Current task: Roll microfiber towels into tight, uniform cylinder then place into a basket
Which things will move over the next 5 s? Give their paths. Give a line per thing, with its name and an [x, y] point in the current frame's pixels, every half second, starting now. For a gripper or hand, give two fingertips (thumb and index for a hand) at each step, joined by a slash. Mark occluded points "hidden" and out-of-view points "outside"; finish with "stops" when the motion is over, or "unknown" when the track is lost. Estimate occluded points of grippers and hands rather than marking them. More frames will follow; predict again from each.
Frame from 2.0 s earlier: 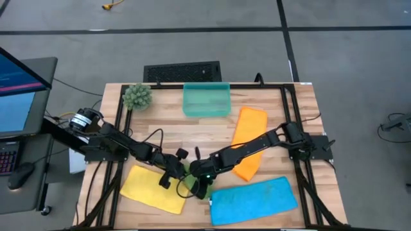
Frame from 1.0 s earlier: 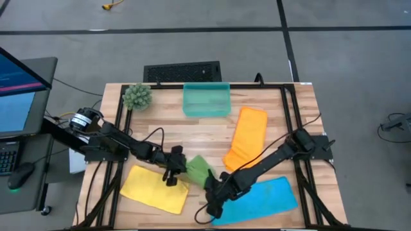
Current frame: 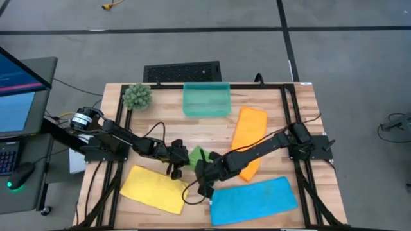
green microfiber towel: [201, 162] [201, 162] [201, 162] [200, 162] [200, 164] [198, 167] [197, 170] [196, 175] stops
robot's left gripper: [190, 163]/[190, 163] [190, 163]/[190, 164] [190, 163]/[190, 164] [190, 163]/[190, 164] [190, 164]/[190, 164] [191, 159]/[190, 164] [191, 152]/[191, 158] [186, 148]/[184, 155] [182, 168]/[179, 173] [183, 171]/[179, 176] [185, 173]/[178, 180]
robot's right gripper: [202, 179]/[203, 174] [201, 181]/[204, 169] [204, 176]/[207, 165] [201, 173]/[204, 161] [202, 179]/[205, 168] [205, 175]/[206, 171] [204, 178]/[205, 176] [200, 187]/[200, 186] [196, 185]/[197, 184] [194, 185]/[195, 184] [192, 183]/[193, 182]

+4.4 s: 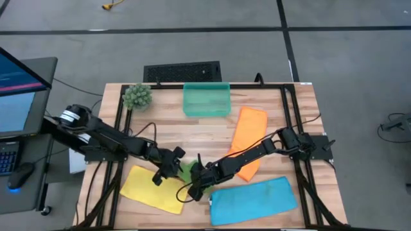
green microfiber towel: [195, 178] [195, 177] [195, 177] [195, 177] [195, 177] [196, 175] [198, 172] [200, 170] [201, 172] stops
robot's left gripper: [183, 172]/[180, 176] [184, 174]/[178, 181] [190, 168]/[185, 175] [188, 173]/[185, 176] [187, 175]/[186, 175] [185, 174]/[185, 174] [186, 168]/[185, 169] [189, 167]/[188, 168] [192, 167]/[192, 168] [193, 171]/[192, 172] [193, 171]/[192, 172]
robot's right gripper: [194, 185]/[195, 184] [192, 184]/[193, 183] [190, 182]/[191, 181] [192, 184]/[193, 183] [192, 187]/[194, 184] [191, 188]/[194, 181] [204, 181]/[207, 173] [196, 176]/[197, 168] [201, 178]/[202, 171] [205, 183]/[206, 177] [203, 186]/[205, 177]

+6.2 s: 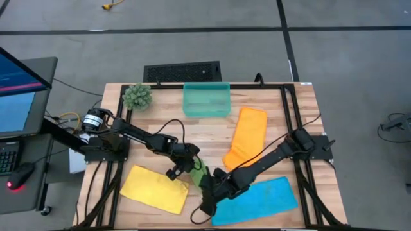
green microfiber towel: [200, 175] [200, 175] [198, 175] [196, 176] [198, 175] [200, 176] [202, 175] [203, 171] [202, 168] stops
robot's right gripper: [202, 197]/[206, 187] [199, 185]/[204, 175] [196, 191]/[202, 182] [195, 189]/[196, 189] [204, 185]/[204, 185] [214, 183]/[214, 182] [210, 178]/[210, 177] [209, 181]/[210, 177] [207, 179]/[209, 168] stops

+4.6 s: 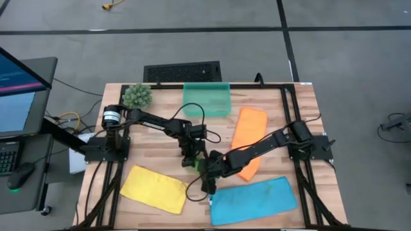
green microfiber towel: [200, 166] [199, 167] [199, 167] [198, 167] [198, 164] [197, 144] [196, 125] [198, 100] [202, 84] [203, 85] [203, 95]
robot's left gripper: [194, 165]/[194, 166] [195, 164]/[195, 165] [196, 157]/[196, 161] [188, 147]/[187, 151] [175, 136]/[175, 141] [166, 130]/[167, 136] [166, 129]/[166, 135] [164, 123]/[166, 128] [164, 114]/[168, 119] [162, 98]/[167, 103] [161, 95]/[166, 100]
robot's right gripper: [203, 180]/[206, 168] [204, 176]/[207, 169] [205, 174]/[205, 173] [204, 174]/[204, 173] [204, 171]/[204, 170] [204, 160]/[205, 159] [204, 132]/[205, 131] [208, 103]/[208, 102] [212, 86]/[212, 84] [209, 85]/[209, 84] [208, 94]/[208, 93]

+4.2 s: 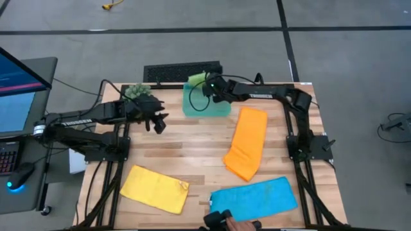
green microfiber towel: [203, 80] [203, 89] [202, 99] [202, 95] [200, 100] [198, 112] [199, 114] stops
human hand: [227, 228]/[227, 218] [226, 229]/[228, 222] [225, 230]/[229, 227] [222, 230]/[225, 223] outside outside outside outside outside outside outside
robot's left gripper: [165, 108]/[169, 113] [161, 95]/[166, 100] [162, 96]/[166, 101] [162, 96]/[166, 101] [162, 96]/[166, 101] [162, 96]/[166, 101] [161, 97]/[165, 102] [161, 97]/[165, 102] [161, 97]/[165, 102] [161, 94]/[165, 99] [160, 88]/[165, 93]
robot's right gripper: [212, 79]/[212, 78] [208, 92]/[208, 91] [207, 93]/[206, 92] [208, 86]/[208, 85] [207, 99]/[207, 98] [208, 110]/[208, 109] [207, 113]/[207, 112] [206, 116]/[206, 115] [206, 117]/[206, 115] [205, 120]/[205, 111] [203, 111]/[204, 102]

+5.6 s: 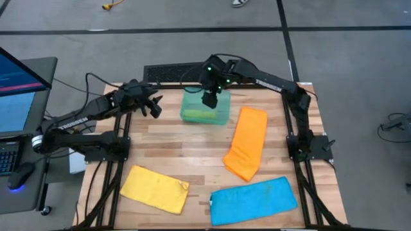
yellow microfiber towel: [155, 189] [155, 189] [155, 189] [155, 189] [155, 189] [156, 187] [164, 176] [174, 171] [175, 173] [175, 173] [182, 169]
robot's left gripper: [158, 92]/[162, 96] [161, 109]/[164, 114] [162, 138]/[163, 144] [154, 160]/[154, 166] [145, 174]/[146, 179] [140, 170]/[143, 175] [155, 151]/[156, 157] [178, 147]/[177, 153] [186, 151]/[186, 157] [164, 153]/[166, 158] [177, 148]/[179, 154]
robot's right gripper: [202, 100]/[205, 90] [203, 124]/[206, 113] [198, 145]/[203, 135] [206, 137]/[212, 127] [219, 138]/[222, 126] [221, 138]/[223, 126] [218, 136]/[221, 125] [217, 135]/[222, 124] [217, 135]/[222, 124] [220, 140]/[223, 128] [219, 141]/[222, 129]

